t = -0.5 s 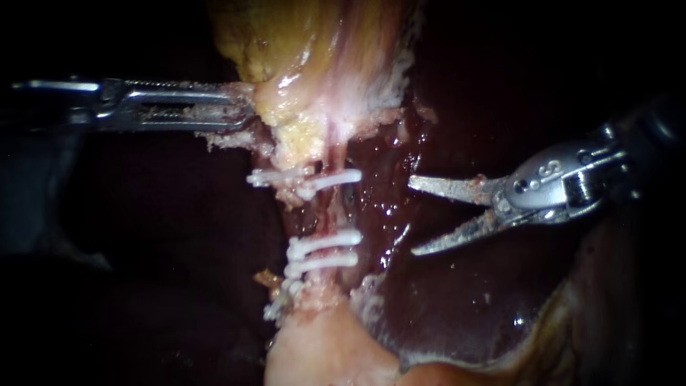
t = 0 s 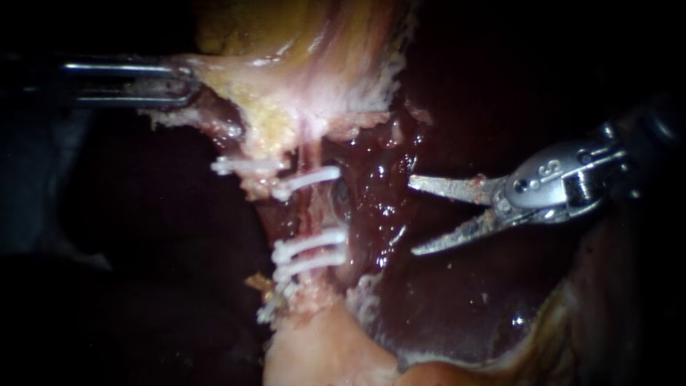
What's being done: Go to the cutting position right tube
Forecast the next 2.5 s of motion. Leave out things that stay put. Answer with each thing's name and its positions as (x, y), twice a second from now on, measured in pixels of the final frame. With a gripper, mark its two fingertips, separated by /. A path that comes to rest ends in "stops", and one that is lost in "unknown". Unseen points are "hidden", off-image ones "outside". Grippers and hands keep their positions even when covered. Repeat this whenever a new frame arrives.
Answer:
left gripper: (202, 74)/(198, 100) (191, 70)/(188, 94) stops
right gripper: (409, 181)/(413, 252) (376, 184)/(374, 253) (323, 184)/(314, 245) (296, 189)/(279, 236) (278, 196)/(256, 237) (265, 202)/(240, 243)

